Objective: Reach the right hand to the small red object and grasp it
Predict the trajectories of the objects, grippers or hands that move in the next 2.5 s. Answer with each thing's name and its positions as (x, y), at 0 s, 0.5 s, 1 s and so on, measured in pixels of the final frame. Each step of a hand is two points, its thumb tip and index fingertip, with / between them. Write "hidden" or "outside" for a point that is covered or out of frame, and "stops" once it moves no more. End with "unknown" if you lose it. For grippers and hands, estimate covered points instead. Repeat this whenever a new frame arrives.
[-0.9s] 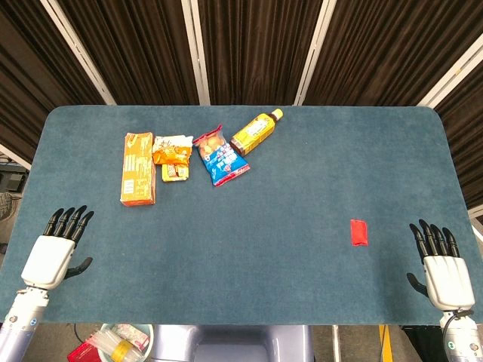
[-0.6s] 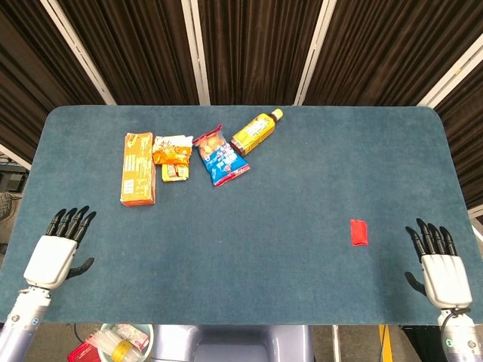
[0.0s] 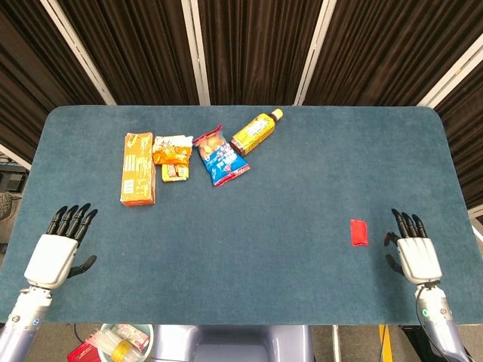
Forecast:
right hand: (387, 255)/(386, 244) (380, 251)/(377, 241) (374, 247)/(371, 236) (366, 246)/(363, 237) (363, 243)/(360, 237) (366, 230)/(363, 224)

